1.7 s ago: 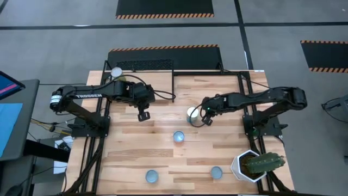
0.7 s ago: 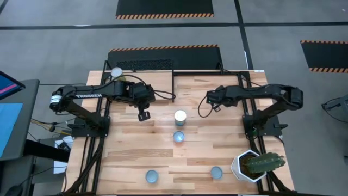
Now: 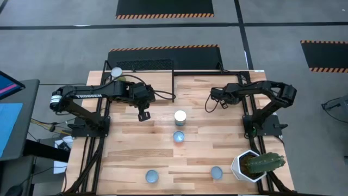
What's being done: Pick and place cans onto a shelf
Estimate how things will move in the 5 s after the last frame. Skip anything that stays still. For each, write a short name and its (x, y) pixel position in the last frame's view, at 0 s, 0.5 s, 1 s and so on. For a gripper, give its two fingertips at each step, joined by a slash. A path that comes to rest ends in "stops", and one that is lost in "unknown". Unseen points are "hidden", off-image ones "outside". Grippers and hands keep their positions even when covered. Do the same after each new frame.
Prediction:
tall can with white top: (180, 118) (180, 118) (180, 118) (180, 118) (180, 118) (180, 118) hidden hidden (157, 119) (149, 119) (149, 119)
robot's left gripper: (149, 105)/(149, 105) (149, 105)/(149, 105) (148, 105)/(148, 105) (147, 106)/(147, 106) (146, 107)/(146, 107) (172, 123)/(172, 123) (192, 118)/(192, 118) (187, 114)/(187, 114) (158, 111)/(158, 111) (162, 131)/(162, 131) (148, 149)/(148, 149)
robot's right gripper: (238, 97)/(238, 97) (231, 98)/(231, 98) (208, 105)/(208, 105) (199, 108)/(199, 108) (208, 130)/(208, 130) (211, 127)/(211, 126) (215, 126)/(215, 126) (220, 125)/(220, 125) (220, 124)/(220, 124) (214, 129)/(214, 129) (195, 136)/(195, 136)

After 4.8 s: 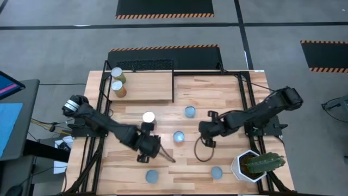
short can with pink label: (178, 137) (169, 133) (160, 129) stops
short can with yellow-green label: (152, 176) (152, 176) (152, 176) hidden (152, 175) (151, 165) (150, 155) (147, 148) (145, 143) stops
robot's left gripper: (152, 144)/(152, 144) (144, 149)/(144, 149) (147, 149)/(147, 149) (158, 180)/(158, 180) outside (151, 172)/(151, 172) (153, 171)/(153, 171) (148, 151)/(148, 151) (147, 153)/(147, 153) (137, 153)/(137, 153) (135, 132)/(135, 132)
robot's right gripper: (203, 131)/(203, 131) (188, 143)/(188, 143) (186, 137)/(186, 137) (206, 126)/(207, 126) (215, 126)/(215, 126) (215, 127)/(215, 127) (213, 123)/(214, 123) (213, 123)/(213, 123) (202, 119)/(202, 118) (201, 112)/(201, 112) (200, 102)/(200, 102)

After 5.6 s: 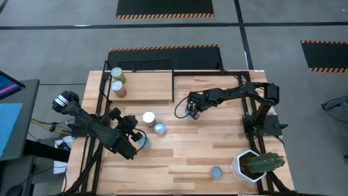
short can with silver top: (190, 112) (173, 120) stops
robot's left gripper: (134, 116)/(134, 116) (135, 117)/(135, 117) (149, 115)/(149, 115) (148, 114)/(148, 114) (144, 111)/(144, 111) (148, 115)/(148, 119) (147, 118)/(147, 122) (149, 120)/(149, 124) (150, 122)/(150, 122) (146, 111)/(146, 111) (138, 90)/(138, 90)
robot's right gripper: (198, 108)/(198, 108) (180, 111)/(180, 111) (193, 118)/(193, 117) (201, 112)/(201, 112) (202, 113)/(202, 112) (202, 113)/(202, 112) (204, 113)/(204, 112) stops

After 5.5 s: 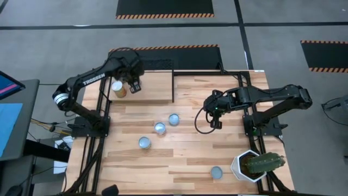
robot's left gripper: (135, 79)/(135, 79) (133, 77)/(133, 77) (134, 78)/(134, 78) (133, 79)/(133, 79) (132, 76)/(133, 79) (137, 87)/(138, 89) (134, 81)/(134, 82) (131, 78)/(132, 80) (143, 108)/(144, 109) (142, 125)/(142, 127) (144, 133)/(144, 135)
robot's right gripper: (207, 114)/(207, 113) (207, 114)/(207, 113) (207, 114)/(207, 113) (207, 114)/(207, 113) (207, 114)/(207, 113) (208, 114)/(208, 113) (208, 114)/(208, 113) (208, 114)/(208, 113) (211, 115)/(212, 114) (212, 119)/(212, 118) (212, 119)/(212, 118)

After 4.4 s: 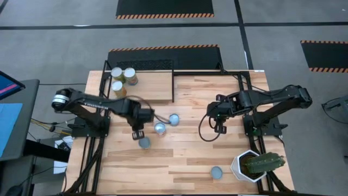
short can with yellow-green label: (145, 143) (145, 143) (145, 143) hidden hidden hidden (151, 101) (149, 87) hidden hidden (147, 79)
robot's left gripper: (140, 125)/(141, 127) (144, 132)/(145, 133) (141, 135)/(142, 138) (142, 135)/(143, 140) (142, 137)/(143, 140) (146, 132)/(146, 132) (150, 99)/(150, 99) (147, 80)/(147, 80) (147, 75)/(147, 75) (144, 70)/(145, 72) (157, 102)/(157, 104)

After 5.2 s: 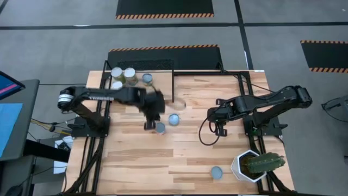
short can with grey top: (216, 173) (216, 173) (216, 173) (216, 173) hidden hidden hidden (194, 115) stops
robot's left gripper: (160, 117)/(159, 119) (161, 124)/(161, 126) (161, 122)/(161, 124) (161, 122)/(161, 124) (161, 120)/(161, 122) (158, 122)/(158, 124) (155, 121)/(155, 122) (161, 124)/(161, 126) (161, 131)/(161, 132) stops
robot's right gripper: (214, 121)/(214, 120) (206, 129)/(206, 128) (214, 160)/(214, 160) (218, 170)/(218, 169) (216, 172)/(216, 172) (203, 153)/(203, 153) (190, 129)/(190, 128) (204, 130)/(204, 130) (214, 115)/(214, 115) stops

